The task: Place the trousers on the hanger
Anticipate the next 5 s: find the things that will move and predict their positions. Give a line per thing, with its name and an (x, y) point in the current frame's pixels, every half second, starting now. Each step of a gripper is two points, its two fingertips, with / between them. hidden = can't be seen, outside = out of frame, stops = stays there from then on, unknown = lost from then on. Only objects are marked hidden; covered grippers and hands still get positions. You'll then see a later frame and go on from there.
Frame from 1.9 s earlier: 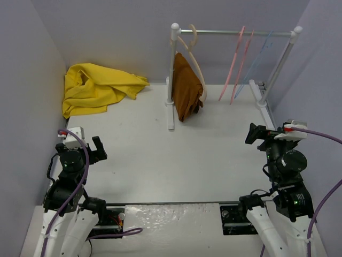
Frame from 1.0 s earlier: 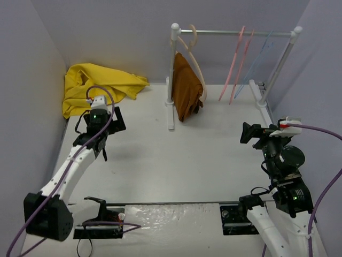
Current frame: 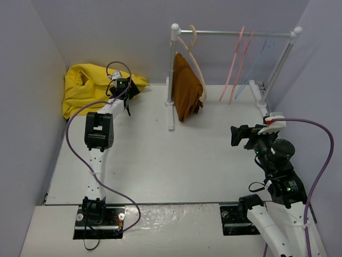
yellow trousers: (98, 88) (101, 91) (136, 114) (129, 141) (138, 143) (141, 143) (140, 143) (140, 142) (140, 142) (142, 141) (153, 137)
robot's left gripper: (126, 95)/(136, 89) (132, 90)/(132, 90) (139, 73)/(139, 73) (153, 142)/(153, 142) (167, 130)/(169, 130) (148, 125)/(164, 129) (141, 158)/(155, 161) (150, 158)/(164, 162) (152, 160)/(165, 163) (152, 158)/(164, 161) (132, 145)/(145, 143)
robot's right gripper: (232, 126)/(253, 124) (231, 125)/(252, 123) (232, 120)/(254, 117) (225, 127)/(245, 124) (223, 126)/(243, 124) (201, 135)/(219, 133) (195, 144)/(210, 144) (192, 156)/(206, 157) (189, 166)/(204, 169) (197, 165)/(197, 165) (228, 136)/(228, 136)

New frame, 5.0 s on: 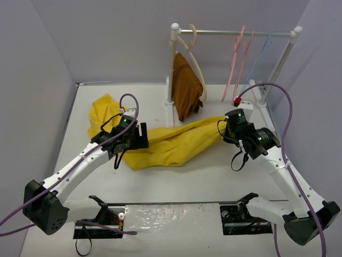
yellow trousers: (153, 137) (156, 139) (159, 138) (164, 145) (170, 152) (169, 152) (169, 152) (162, 114) (162, 132) (163, 148) (160, 148)
robot's left gripper: (135, 144)/(148, 143) (119, 155)/(132, 149) (117, 139)/(117, 139) (90, 108)/(93, 107) (92, 139)/(108, 135) (103, 171)/(112, 164) (107, 169)/(111, 165) (88, 103)/(88, 103) (76, 137)/(76, 137) (70, 159)/(81, 152) (110, 147)/(123, 144)
robot's right gripper: (227, 134)/(227, 134) (228, 148)/(228, 148) (230, 146)/(230, 146) (240, 132)/(240, 132) (240, 140)/(240, 140) (239, 141)/(239, 141) (235, 142)/(235, 142) (239, 124)/(239, 124) (245, 133)/(245, 133) (237, 138)/(253, 141) (217, 151)/(232, 156)

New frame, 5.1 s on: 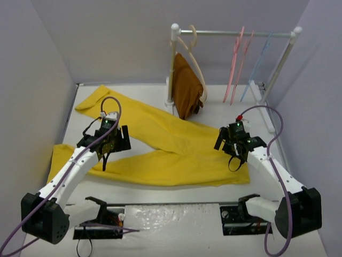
robot's left gripper: (116, 147)/(128, 145) (117, 143)/(129, 142) (117, 141)/(129, 141) (117, 142)/(129, 141) (117, 142)/(130, 141) (117, 142)/(129, 141) (117, 141)/(129, 141) (115, 145)/(127, 144) (112, 148)/(124, 146) (111, 153)/(123, 150) (110, 159)/(122, 155)
robot's right gripper: (218, 147)/(233, 153) (239, 143)/(251, 151) (237, 146)/(245, 151) (239, 145)/(242, 147) (245, 133)/(245, 133) (250, 116)/(257, 121) (222, 143)/(233, 149) (237, 145)/(248, 158) (213, 138)/(230, 145) (207, 155)/(224, 162) (223, 151)/(239, 160)

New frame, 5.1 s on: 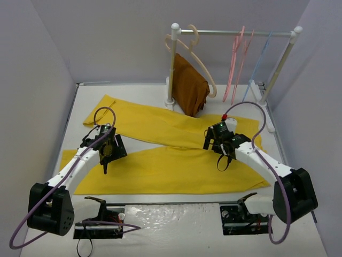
yellow trousers: (162, 151) (162, 151) (162, 151) (162, 151) (162, 151) (162, 151) (162, 151) (161, 150) (161, 150) (163, 147) (164, 144)
robot's left gripper: (112, 160)/(123, 156) (111, 161)/(122, 156) (112, 165)/(123, 160) (94, 112)/(107, 111) (97, 117)/(108, 120) (95, 121)/(103, 123) (90, 122)/(90, 123) (62, 114)/(70, 111) (95, 129)/(105, 126) (103, 173)/(112, 168) (102, 159)/(109, 152)
robot's right gripper: (208, 146)/(225, 151) (187, 158)/(205, 158) (206, 155)/(223, 159) (198, 141)/(216, 142) (198, 139)/(217, 138) (197, 143)/(216, 140) (197, 145)/(215, 142) (197, 147)/(215, 144) (193, 150)/(211, 147) (199, 153)/(217, 155) (213, 154)/(230, 159)

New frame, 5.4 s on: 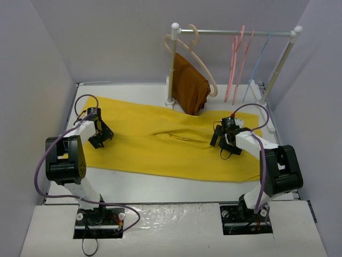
yellow trousers: (166, 141) (166, 142) (167, 142) (168, 141) (169, 140) (170, 139) (171, 137) (171, 135) (171, 134) (171, 133) (169, 137)
robot's left gripper: (102, 146)/(109, 140) (87, 159)/(96, 147) (93, 172)/(100, 160) (96, 162)/(96, 162) (92, 153)/(92, 153) (95, 151)/(95, 151) (103, 146)/(103, 146) (103, 143)/(103, 143) (102, 142)/(102, 142) (96, 142)/(96, 142) (87, 160)/(87, 160)
robot's right gripper: (215, 146)/(231, 152) (221, 135)/(238, 141) (218, 141)/(235, 147) (217, 143)/(233, 149) (215, 158)/(231, 165) (216, 153)/(232, 161) (222, 144)/(237, 154) (215, 162)/(230, 171) (217, 165)/(228, 172) (224, 162)/(224, 162) (235, 158)/(235, 158)

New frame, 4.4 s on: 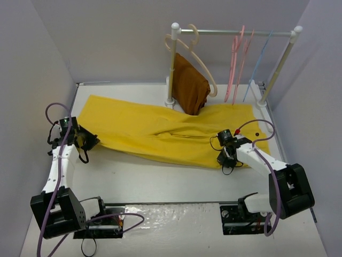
yellow trousers: (171, 132) (170, 136) (167, 143) (168, 140) (173, 135) (178, 132) (180, 132) (179, 130) (179, 131) (180, 132) (188, 144)
robot's left gripper: (98, 141)/(98, 141) (88, 155)/(88, 155) (80, 162)/(80, 162) (80, 147)/(80, 147) (85, 121)/(85, 121) (93, 107)/(93, 107) (92, 98)/(101, 96) (72, 92)/(89, 83) (78, 145)/(98, 136) (82, 159)/(101, 150) (86, 161)/(104, 151)
robot's right gripper: (222, 165)/(222, 165) (234, 156)/(234, 156) (241, 161)/(241, 161) (235, 146)/(235, 146) (227, 129)/(227, 129) (222, 120)/(222, 120) (226, 121)/(232, 122) (200, 124)/(216, 124) (174, 140)/(188, 137) (165, 144)/(176, 141) (179, 162)/(191, 159)

